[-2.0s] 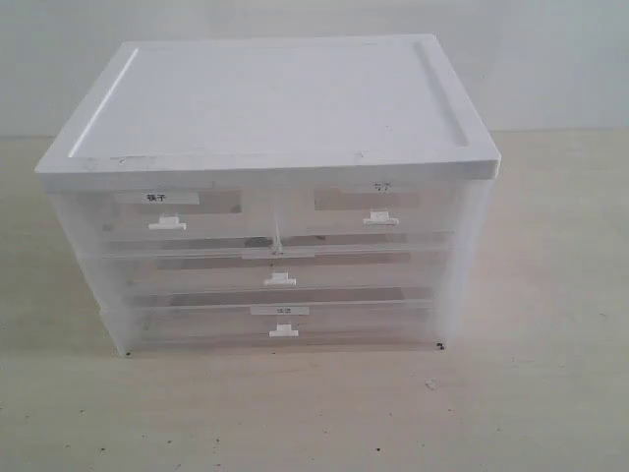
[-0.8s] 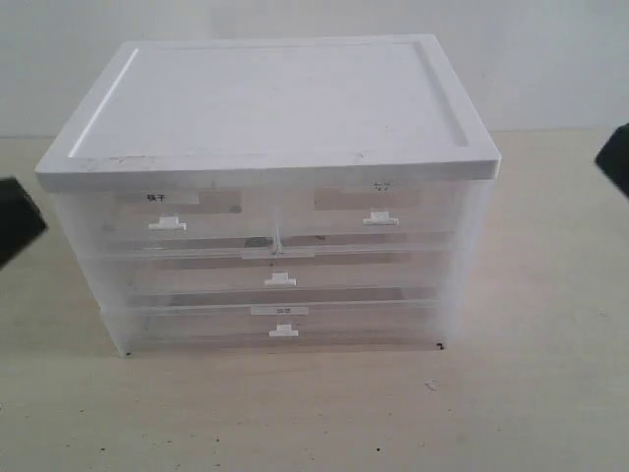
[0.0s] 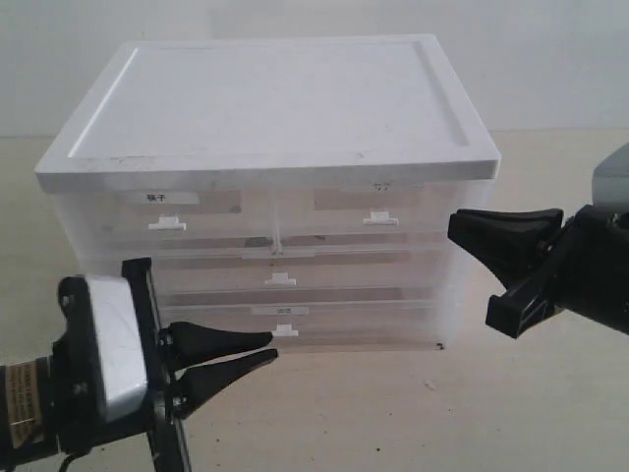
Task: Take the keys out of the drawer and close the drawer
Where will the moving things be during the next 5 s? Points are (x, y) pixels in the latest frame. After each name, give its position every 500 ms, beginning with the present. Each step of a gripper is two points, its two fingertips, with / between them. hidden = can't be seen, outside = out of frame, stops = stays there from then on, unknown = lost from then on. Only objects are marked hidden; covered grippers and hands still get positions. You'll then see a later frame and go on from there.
robot's left gripper: (271, 344)/(273, 353) (290, 287)/(297, 325) (283, 286)/(281, 319) (285, 279)/(283, 311) (288, 272)/(285, 294) (268, 291)/(268, 296) (281, 312)/(280, 317) (293, 350)/(293, 355) (331, 335)/(332, 341) (324, 279)/(314, 361) (286, 247)/(285, 320)
robot's right gripper: (450, 222)/(450, 222) (448, 203)/(448, 203) (448, 203)/(448, 203) (448, 203)/(448, 203) (448, 203)/(448, 203) (448, 203)/(448, 203) (448, 203)/(448, 203) (448, 206)/(448, 206) (447, 207)/(447, 207) (447, 212)/(447, 212) (447, 213)/(447, 213)

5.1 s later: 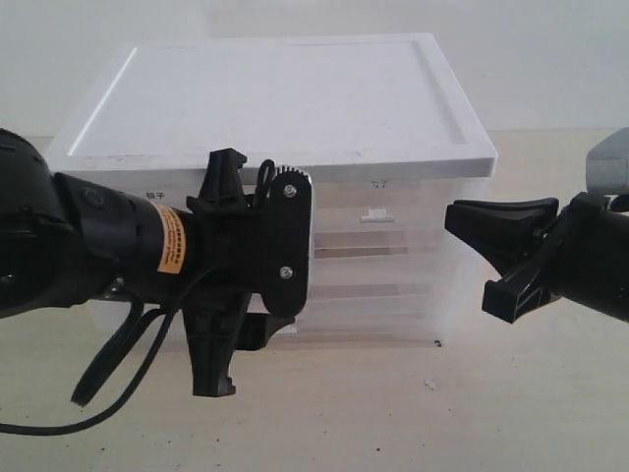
wide clear plastic drawer: (274, 268) (274, 267) (274, 271) (273, 280) (267, 301) (266, 326) (264, 326) (264, 326) (265, 324) stops
plastic drawer cabinet with white top: (270, 190) (271, 188) (271, 189) (270, 191) (267, 196) stops
robot's left gripper: (289, 249)/(287, 321) (302, 255)/(299, 320) (296, 280)/(288, 346) (284, 308)/(283, 316) (274, 338)/(274, 346) (279, 397)/(277, 406) (277, 365)/(277, 422) (250, 293)/(299, 333) (262, 299)/(312, 324) (282, 291)/(316, 310) (285, 311)/(308, 340)
robot's right gripper: (447, 213)/(447, 213) (447, 214)/(447, 214) (446, 215)/(446, 215) (444, 218)/(444, 218) (443, 220)/(443, 220) (436, 223)/(436, 223) (441, 215)/(441, 215) stops

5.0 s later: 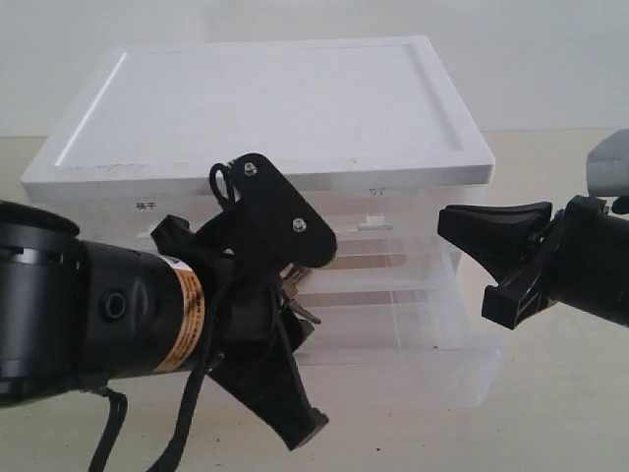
bunch of keys with blue fob: (273, 296) (273, 296) (273, 297) (271, 303) hidden hidden (254, 356) (253, 356) (250, 353) (241, 339) (224, 290)
wide clear plastic drawer: (266, 320) (266, 320) (266, 321) (265, 332) (265, 359) (265, 367) (265, 374) stops
robot's left gripper: (285, 311)/(308, 340) (293, 335)/(316, 394) (294, 346)/(302, 408) (298, 382)/(299, 391) (284, 434)/(285, 446) (281, 357)/(316, 453) (229, 310)/(292, 340) (247, 323)/(305, 352) (273, 331)/(300, 349) (266, 290)/(292, 307) (247, 232)/(275, 252)

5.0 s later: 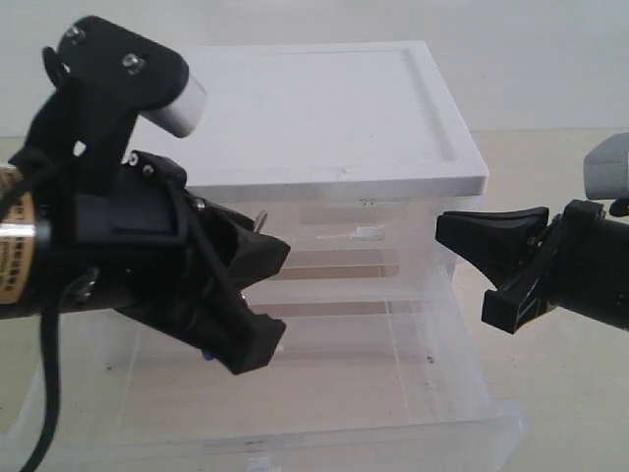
bunch of keys with blue fob: (224, 290) (231, 398) hidden (172, 466) (184, 445) (200, 418) (203, 433) (208, 396) (221, 402) (223, 384) (224, 376)
wide clear plastic drawer: (265, 375) (265, 375) (265, 375) (260, 367) (259, 344) (258, 318) (258, 309) (260, 289) (260, 280) (262, 272) (263, 265)
robot's left gripper: (247, 232)/(275, 252) (246, 326)/(272, 372) outside (180, 449)/outside (213, 397)/(231, 433) (216, 369)/(236, 401) (212, 426)/(230, 460) (217, 333)/(240, 358) (225, 347)/(246, 372) (193, 333)/(215, 355) (216, 314)/(238, 334)

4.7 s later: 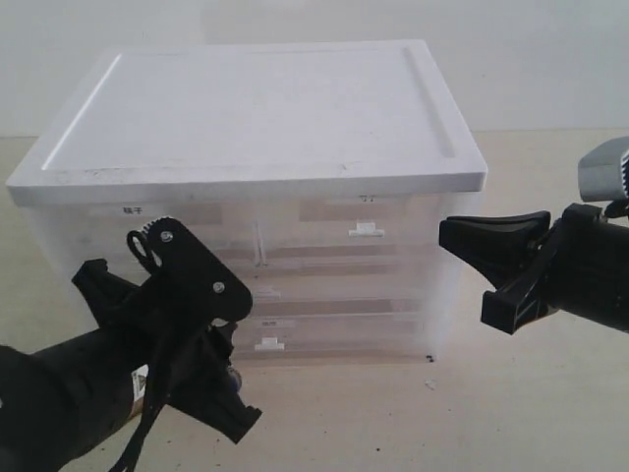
bunch of keys with blue fob: (222, 362) (226, 385) (211, 428) hidden hidden (267, 393) hidden hidden (268, 393) stops
robot's left gripper: (208, 313)/(230, 333) (241, 351)/(260, 374) (229, 368)/(244, 392) (244, 346)/(260, 367) (270, 337)/(288, 361) (264, 307)/(283, 331) (254, 294)/(287, 333) (320, 366)/(324, 372) (131, 249)/(135, 257) outside outside
robot's right gripper: (440, 229)/(440, 229) (440, 229)/(440, 229) (440, 229)/(440, 229) (440, 229)/(440, 229) (440, 229)/(440, 229) (440, 229)/(440, 229) (440, 229)/(440, 229) (440, 225)/(440, 225) (527, 181)/(527, 181) outside outside

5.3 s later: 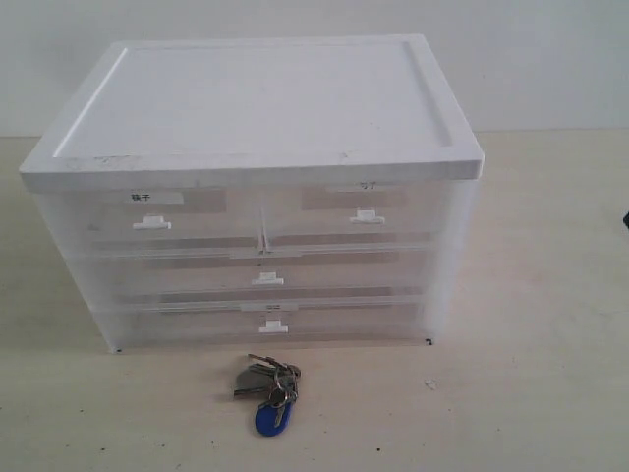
robot's left gripper: outside outside outside (5, 450)/(4, 463) outside outside outside outside outside outside outside

